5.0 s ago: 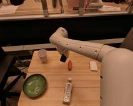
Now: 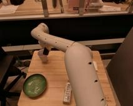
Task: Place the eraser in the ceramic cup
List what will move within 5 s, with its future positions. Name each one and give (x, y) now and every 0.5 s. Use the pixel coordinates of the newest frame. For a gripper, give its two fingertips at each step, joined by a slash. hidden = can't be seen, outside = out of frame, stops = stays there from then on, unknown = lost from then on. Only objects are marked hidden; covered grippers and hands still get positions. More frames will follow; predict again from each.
black eraser: (46, 51) (45, 51) (43, 50) (42, 50) (41, 50) (39, 49) (38, 49) (36, 49) (35, 49) (34, 50) (34, 53)
white ceramic cup: (43, 56) (42, 56) (41, 56) (40, 56) (39, 56) (38, 56) (37, 56) (36, 57) (35, 57) stops
robot's right gripper: (49, 49)/(48, 49) (48, 50)/(48, 49) (48, 50)/(47, 50) (48, 50)/(47, 50) (48, 50)/(47, 50) (48, 50)/(47, 50) (47, 50)/(46, 50) (45, 49)/(44, 49) (38, 47)/(37, 47) (36, 49)/(35, 49) (35, 51)/(34, 51)

